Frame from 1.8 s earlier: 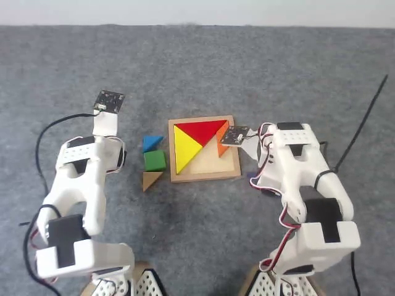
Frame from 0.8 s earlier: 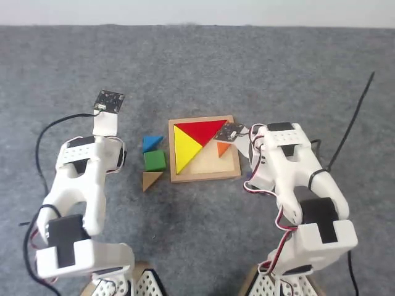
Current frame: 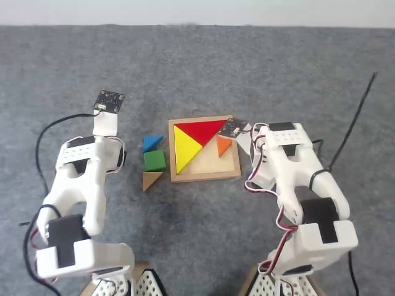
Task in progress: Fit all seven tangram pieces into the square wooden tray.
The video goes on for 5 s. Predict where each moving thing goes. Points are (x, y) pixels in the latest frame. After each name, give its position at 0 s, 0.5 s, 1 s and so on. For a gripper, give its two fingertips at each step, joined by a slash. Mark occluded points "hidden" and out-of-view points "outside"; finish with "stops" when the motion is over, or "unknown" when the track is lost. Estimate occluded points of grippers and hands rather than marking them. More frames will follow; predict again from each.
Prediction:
purple triangle: (264, 183) (264, 183) (264, 183) (264, 183) (264, 183) (264, 183) (265, 184) (263, 178) (242, 160) (228, 158) (228, 158)
right gripper: (257, 187)/(270, 175) (257, 187)/(270, 175) (258, 187)/(270, 175) (258, 187)/(270, 175) (258, 187)/(270, 175) (258, 187)/(270, 175) (259, 187)/(271, 175) (256, 179)/(269, 170) (234, 157)/(251, 153) (220, 152)/(237, 154) (220, 149)/(237, 153)

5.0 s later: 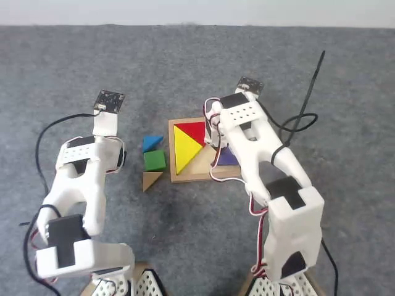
right gripper: (220, 149)/(237, 153) (220, 143)/(240, 142) (233, 142)/(243, 141) (222, 154)/(231, 152) (220, 156)/(229, 154) (226, 155)/(234, 154) (225, 156)/(233, 155) (221, 151)/(229, 149) (208, 156)/(216, 154) (218, 152)/(227, 150) (228, 151)/(237, 149)

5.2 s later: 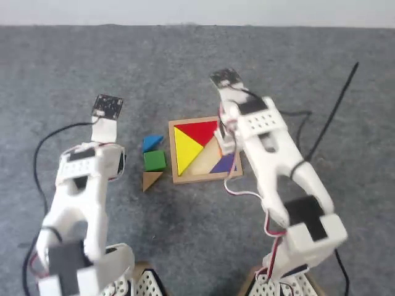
left gripper: (116, 168)/(107, 167) (145, 159)/(128, 154) (156, 166)/(137, 153) (153, 179)/(136, 161) (154, 186)/(139, 167) (154, 193)/(141, 173) (152, 194)/(142, 175) (149, 191)/(142, 176) stops
right gripper: (232, 151)/(241, 149) (254, 149)/(263, 147) (261, 146)/(270, 144) stops

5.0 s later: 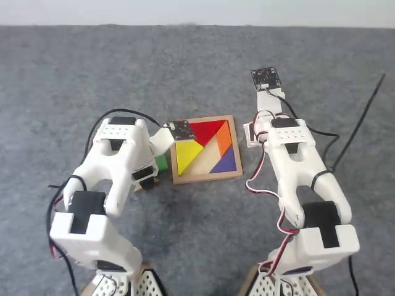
brown triangle: (144, 183) hidden hidden hidden hidden (194, 178) stops
square wooden tray: (206, 149) (206, 149) (206, 149) (206, 149) (206, 149) (205, 155) (204, 158) stops
left gripper: (149, 189)/(143, 175) (149, 183)/(143, 170) (159, 177)/(153, 165) (194, 176)/(192, 163) (196, 176)/(194, 164) (196, 179)/(192, 166) (199, 179)/(192, 166) (203, 174)/(193, 163) (200, 177)/(192, 169) (188, 173)/(180, 166) (147, 150)/(135, 146)
right gripper: (261, 146)/(270, 144) (263, 145)/(272, 144) (268, 144)/(276, 143) (278, 141)/(286, 140) (278, 141)/(286, 140) (278, 141)/(286, 140) (278, 141)/(286, 140) (278, 141)/(286, 140) (278, 141)/(286, 140) (277, 141)/(285, 140) (271, 142)/(279, 141)

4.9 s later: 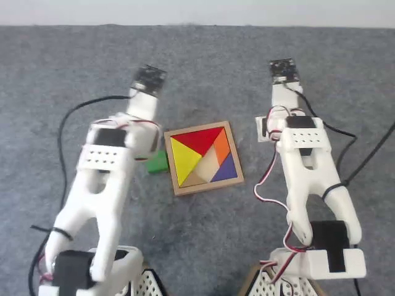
left gripper: (149, 154)/(139, 150) (148, 140)/(132, 133) (156, 142)/(138, 129) (155, 149)/(141, 133) (155, 151)/(143, 135) (155, 151)/(144, 135) (155, 149)/(145, 136) (152, 152)/(142, 136) (148, 154)/(138, 137) (151, 154)/(141, 138) (151, 152)/(141, 138)

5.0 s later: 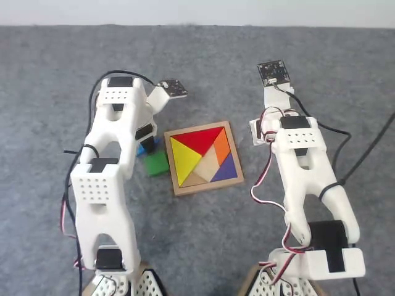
left gripper: (151, 152)/(141, 138) (151, 152)/(141, 138) (150, 150)/(141, 137) (148, 146)/(139, 134) (151, 151)/(141, 137) (152, 153)/(141, 138) (150, 151)/(141, 138) (148, 145)/(139, 133) (145, 138)/(136, 127) (150, 155)/(135, 136) (149, 149)/(132, 133)

